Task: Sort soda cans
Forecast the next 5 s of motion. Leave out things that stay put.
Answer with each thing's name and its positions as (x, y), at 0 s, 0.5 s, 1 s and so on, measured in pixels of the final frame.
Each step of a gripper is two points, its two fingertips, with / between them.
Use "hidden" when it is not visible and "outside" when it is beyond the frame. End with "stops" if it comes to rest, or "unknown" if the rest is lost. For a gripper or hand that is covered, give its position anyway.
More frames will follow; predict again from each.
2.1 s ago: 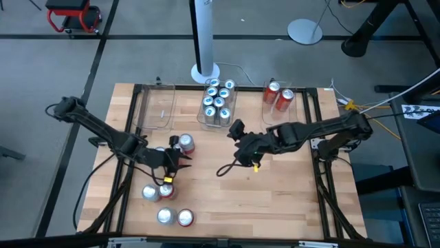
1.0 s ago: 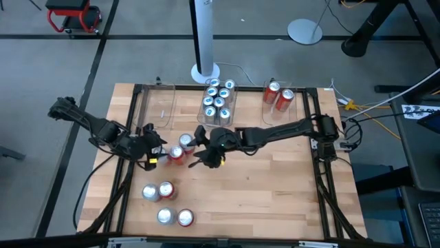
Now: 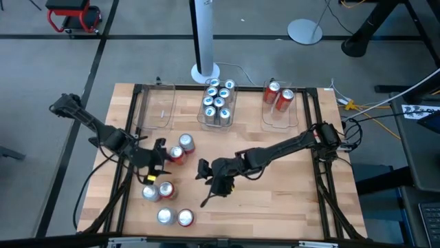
red soda can: (177, 156) (177, 156) (177, 156) (178, 156) (178, 156) (179, 156) (185, 160) (191, 164) (203, 166) (212, 167) (212, 167)
robot's left gripper: (175, 162)/(172, 173) (175, 179)/(172, 189) (182, 175)/(179, 186) (185, 156)/(183, 175) (175, 144)/(180, 161) (175, 145)/(182, 159) (177, 148)/(182, 161) (182, 154)/(185, 167) (203, 155)/(205, 168) (213, 159)/(213, 174) (202, 148)/(203, 166)
robot's right gripper: (205, 183)/(196, 178) (204, 182)/(196, 177) (209, 179)/(200, 176) (216, 175)/(206, 171) (226, 168)/(218, 162) (226, 167)/(218, 161) (226, 167)/(218, 161) (236, 166)/(227, 161) (253, 157)/(245, 151) (259, 157)/(251, 151) (257, 157)/(249, 151)

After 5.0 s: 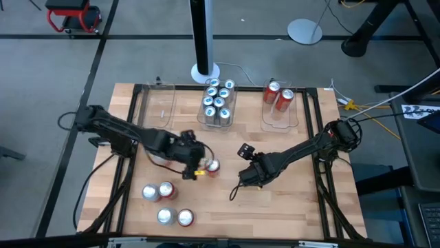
robot's left gripper: (202, 148)/(203, 166) (178, 142)/(181, 161) (174, 142)/(177, 160) (174, 142)/(177, 160) (171, 142)/(174, 160) stops
robot's right gripper: (257, 157)/(249, 151) (244, 147)/(235, 142) (225, 148)/(213, 140) (216, 161)/(205, 151) (218, 173)/(206, 159) (218, 174)/(206, 160) (217, 175)/(205, 162) (215, 174)/(205, 164) (218, 171)/(209, 162) (234, 152)/(225, 141) (256, 127)/(251, 114)

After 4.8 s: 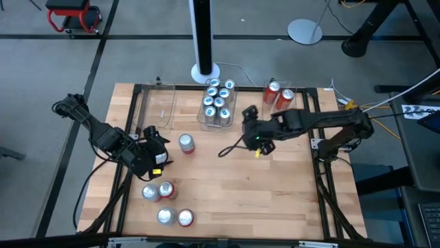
robot's left gripper: (171, 142)/(174, 161) (171, 142)/(174, 161) (171, 142)/(174, 161) (171, 142)/(174, 161) (171, 142)/(174, 161) (171, 142)/(174, 161) (171, 144)/(174, 162) (170, 154)/(172, 173) stops
robot's right gripper: (249, 137)/(242, 124) (268, 114)/(264, 101) (271, 107)/(270, 94) (269, 110)/(269, 98) (270, 108)/(271, 93) (266, 109)/(264, 93) (244, 129)/(238, 112) (221, 163)/(212, 148) (211, 186)/(200, 172) (205, 193)/(195, 177) (200, 223)/(187, 205)

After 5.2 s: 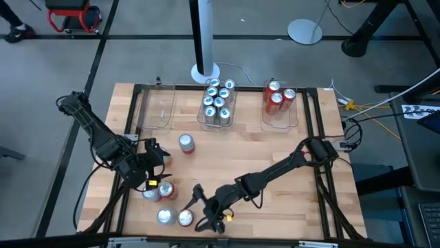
red soda can: (186, 218) (186, 218) (186, 218) (186, 218) (186, 218) (187, 217) (192, 208) (201, 189) (239, 154) (266, 127) (270, 113)
robot's right gripper: (195, 229)/(184, 210) (190, 232)/(179, 213) (187, 228)/(177, 209) (186, 228)/(177, 208) (186, 229)/(178, 212) (186, 228)/(178, 215) (190, 215)/(181, 204) (199, 199)/(190, 187) (232, 158)/(228, 143) (268, 129)/(267, 114) (273, 114)/(273, 100)

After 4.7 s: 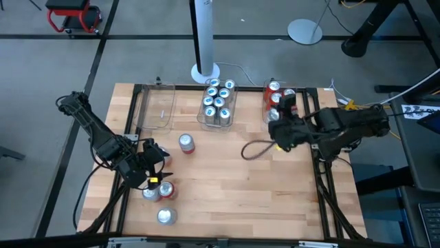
red soda can: (272, 118) (269, 109) (265, 109) (264, 112) (262, 113) (260, 114) (262, 113) (266, 113) (269, 113) (270, 115) (272, 114)
robot's right gripper: (271, 121)/(271, 106) (267, 112)/(268, 98) (261, 110)/(262, 97) (260, 112)/(262, 100) (257, 115)/(260, 103) (255, 114)/(259, 102) (255, 115)/(258, 102) (261, 111)/(264, 99) (264, 115)/(266, 102) (268, 118)/(270, 106) (268, 117)/(272, 105)

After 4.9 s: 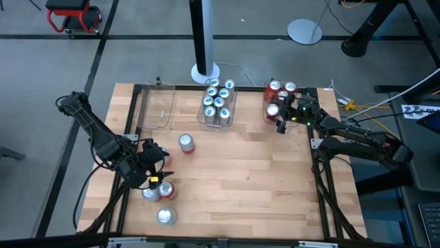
red soda can: (168, 191) (168, 191) (168, 191) (168, 191) (168, 191) (168, 191) (168, 191) (168, 191) (168, 191) (169, 189) (184, 184)
robot's left gripper: (170, 156)/(174, 172) (171, 155)/(175, 172) (171, 155)/(175, 172) (171, 155)/(175, 172) (179, 163)/(180, 181) (177, 177)/(179, 195) (168, 176)/(172, 194) (167, 179)/(172, 196) (166, 180)/(171, 197) (173, 181)/(176, 195) (184, 178)/(186, 192)
robot's right gripper: (268, 117)/(271, 105) (269, 113)/(274, 101) (269, 114)/(275, 99) (266, 108)/(271, 91) (258, 132)/(258, 113) (255, 166)/(250, 151) (251, 180)/(247, 168) (249, 183)/(244, 170) (249, 183)/(244, 170) (249, 183)/(244, 171) (256, 192)/(249, 181)

